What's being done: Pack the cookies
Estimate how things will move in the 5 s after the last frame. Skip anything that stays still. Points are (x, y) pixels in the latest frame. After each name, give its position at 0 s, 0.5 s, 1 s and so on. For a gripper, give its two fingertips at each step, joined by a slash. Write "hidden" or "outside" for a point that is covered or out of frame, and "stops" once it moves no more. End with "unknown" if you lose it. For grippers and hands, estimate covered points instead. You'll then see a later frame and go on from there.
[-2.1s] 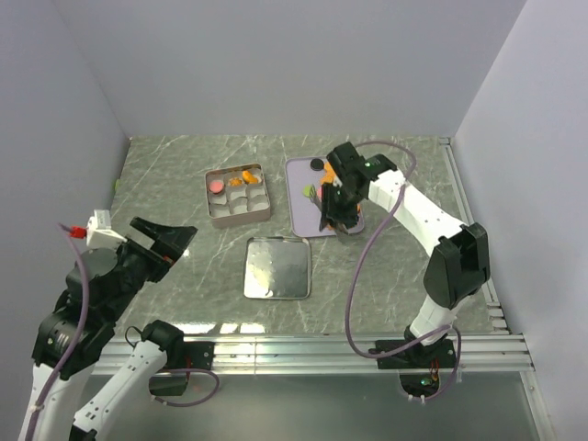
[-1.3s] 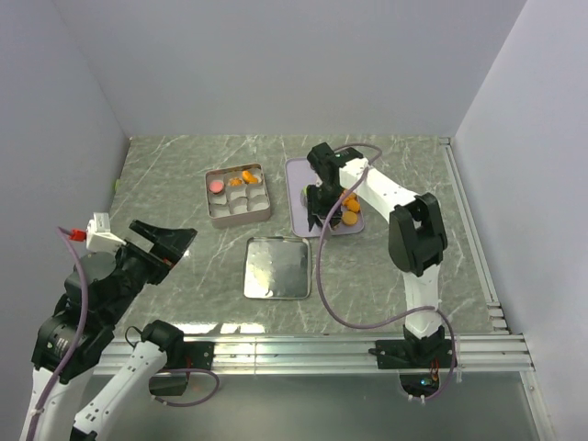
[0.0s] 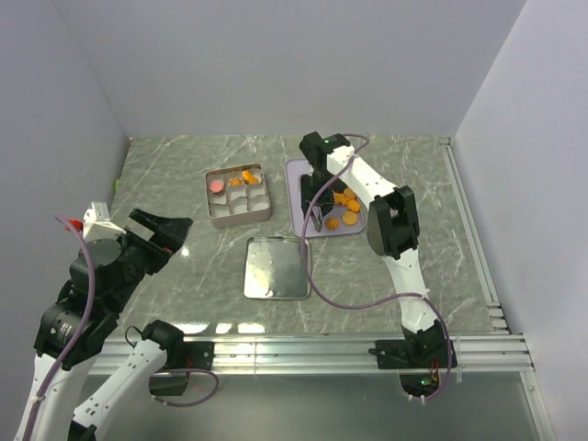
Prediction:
metal tongs: (313, 206) (313, 207) (303, 180) (274, 187) (250, 194) (250, 195) (251, 196) (263, 197) (330, 207) (344, 236) (342, 239)
green round cookie: hidden hidden hidden hidden (235, 177) (236, 182) (236, 186) stops
robot's left gripper: (169, 241)/(189, 219) (167, 241)/(186, 219) (159, 238)/(176, 215) (99, 160)/(87, 131) (95, 84)/(60, 45) (115, 66)/(82, 26) (91, 74)/(54, 37) (108, 142)/(96, 118) (149, 205)/(157, 184) (188, 233)/(205, 208) (184, 242)/(198, 216)
robot's right gripper: (306, 219)/(319, 220) (309, 220)/(318, 221) (295, 198)/(304, 200) (241, 211)/(250, 213) (244, 214)/(252, 216) (247, 221)/(255, 223) (242, 221)/(255, 225) (248, 210)/(262, 213) (324, 227)/(338, 231) (337, 253)/(353, 255) (337, 257)/(352, 259)

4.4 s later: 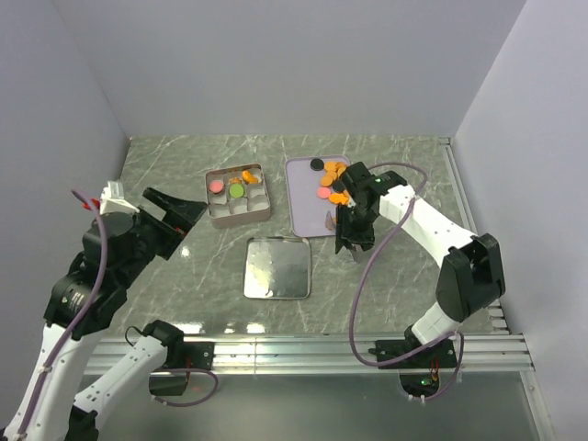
metal tongs: (345, 235) (342, 239) (341, 240) (337, 226) (316, 201) (287, 195) (272, 196) (273, 195) (291, 194) (308, 193) (330, 201)
orange flower-shaped cookie: (332, 223) (332, 223) (332, 223) (325, 210) (297, 185) (268, 179) (257, 181) (260, 180) (259, 185) (257, 190) (256, 193)
robot's left gripper: (186, 228)/(204, 204) (184, 241)/(198, 216) (183, 244)/(196, 219) (180, 248)/(194, 222) (178, 246)/(194, 222) (170, 240)/(188, 215) (171, 239)/(189, 215) (171, 238)/(191, 215) (172, 237)/(194, 214) (170, 238)/(191, 215) (174, 247)/(194, 224)
robot's right gripper: (338, 252)/(353, 254) (337, 257)/(352, 259) (336, 259)/(348, 260) (334, 245)/(344, 246) (309, 216)/(317, 217) (275, 212)/(282, 213) (265, 213)/(273, 214) (265, 209)/(273, 211) (267, 211)/(277, 213) (269, 209)/(279, 211) (326, 218)/(336, 221)

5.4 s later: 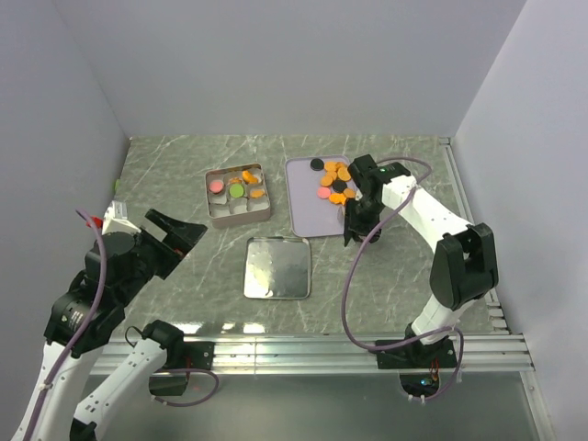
metal tongs: (355, 226) (356, 227) (354, 229) (354, 231) (332, 219) (285, 207) (249, 212) (240, 213) (237, 213) (243, 213) (296, 205)
orange round cookie: (346, 216) (346, 216) (346, 216) hidden (314, 198) (271, 188) (235, 195) (226, 199) (222, 206) (219, 212) (219, 212)
robot's left gripper: (185, 248)/(204, 226) (186, 251)/(203, 228) (187, 252)/(202, 228) (186, 255)/(200, 232) (185, 257)/(199, 233) (187, 254)/(201, 231) (176, 247)/(191, 224) stops
robot's right gripper: (346, 245)/(360, 247) (349, 246)/(363, 248) (350, 248)/(364, 250) (349, 250)/(361, 251) (331, 238)/(342, 238) (274, 219)/(285, 220) (241, 232)/(252, 232) (231, 235)/(242, 236) (229, 236)/(242, 238) (227, 232)/(241, 234) (286, 212)/(300, 215)

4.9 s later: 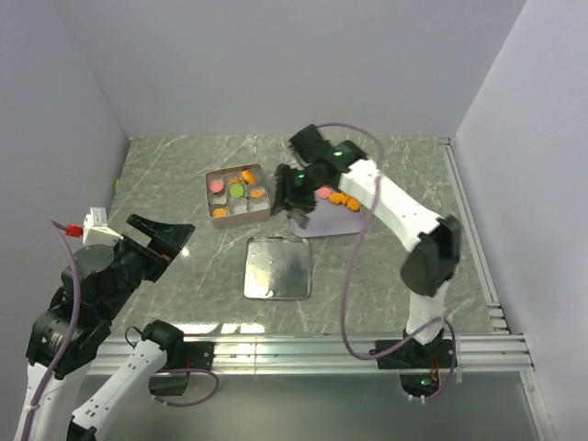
metal tongs: (288, 203) (344, 215) (349, 215) (346, 211) (341, 213) (337, 221) (328, 227) (322, 232) (320, 236) (321, 227) (302, 207)
orange fish-shaped cookie: (337, 198) (337, 198) (337, 198) (337, 198) hidden (329, 205) (313, 218) (311, 218) (310, 219) (309, 211) (285, 191)
robot's left gripper: (175, 247)/(192, 225) (190, 247)/(207, 226) (190, 244)/(207, 224) (183, 243)/(201, 222) (171, 241)/(190, 220) (167, 246)/(186, 225) (168, 248)/(186, 226) (168, 251)/(184, 229) (169, 252)/(184, 229) (173, 252)/(187, 229) (175, 248)/(189, 224)
robot's right gripper: (273, 214)/(287, 216) (335, 231)/(349, 235) (339, 232)/(353, 237) (335, 225)/(349, 229) (331, 223)/(343, 227) (328, 233)/(339, 236) (321, 242)/(336, 244) (315, 253)/(331, 254) (316, 253)/(331, 253) (322, 252)/(332, 252) (305, 217)/(314, 217)

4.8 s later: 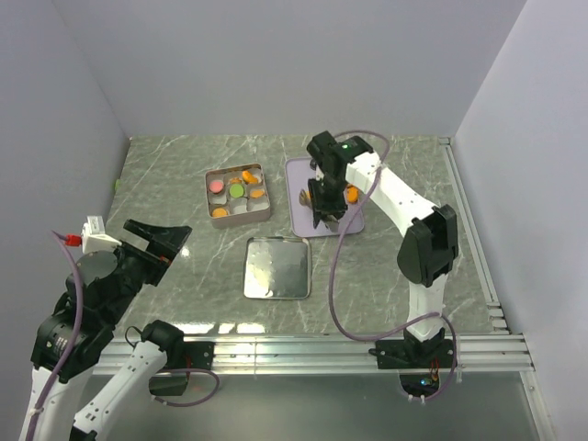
metal tongs: (319, 210) (268, 199) (255, 207) (254, 214) (253, 219) (253, 219) (273, 189) (336, 195) (336, 200) (332, 199) (331, 203)
orange fish-shaped cookie: (306, 197) (244, 181) (235, 193) (237, 199) (238, 205) (237, 209) stops
robot's left gripper: (174, 251)/(188, 227) (178, 244)/(192, 221) (164, 252)/(178, 228) (157, 259)/(172, 235) (155, 263)/(169, 238) (155, 263)/(169, 238) (159, 264)/(172, 240) (170, 261)/(183, 237) (176, 253)/(190, 230) (172, 252)/(188, 228) (170, 249)/(187, 226)
robot's right gripper: (316, 227)/(326, 227) (264, 215)/(273, 215) (250, 225)/(258, 225) (249, 233)/(258, 234) (249, 235)/(260, 236) (249, 235)/(261, 235) (267, 204)/(280, 206) (330, 212)/(342, 215) (329, 225)/(341, 227) (324, 218)/(337, 220) (325, 221)/(336, 222)

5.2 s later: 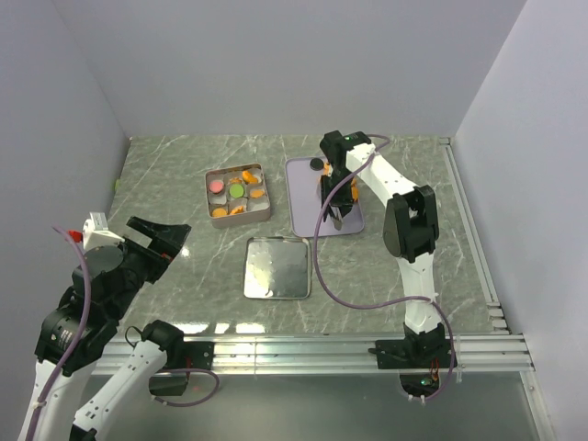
metal tongs: (331, 205) (328, 194) (304, 192) (284, 198) (276, 209) (275, 210) (303, 200) (383, 206) (385, 247) (382, 259) (382, 259)
pink round cookie: (323, 192) (318, 183) (293, 177) (272, 183) (261, 198) stops
robot's left gripper: (169, 249)/(187, 226) (170, 249)/(187, 226) (169, 253)/(184, 230) (168, 257)/(181, 233) (168, 260)/(180, 236) (168, 260)/(180, 236) (167, 261)/(179, 237) (168, 259)/(181, 236) (173, 258)/(187, 235) (177, 258)/(191, 236) (188, 252)/(206, 229)
robot's right gripper: (325, 221)/(336, 222) (323, 211)/(333, 213) (298, 203)/(308, 204) (276, 221)/(286, 222) (272, 227)/(283, 228) (270, 225)/(284, 227) (295, 214)/(308, 216) (369, 223)/(380, 228) (374, 252)/(389, 259) (366, 261)/(389, 273) (370, 226)/(397, 240)

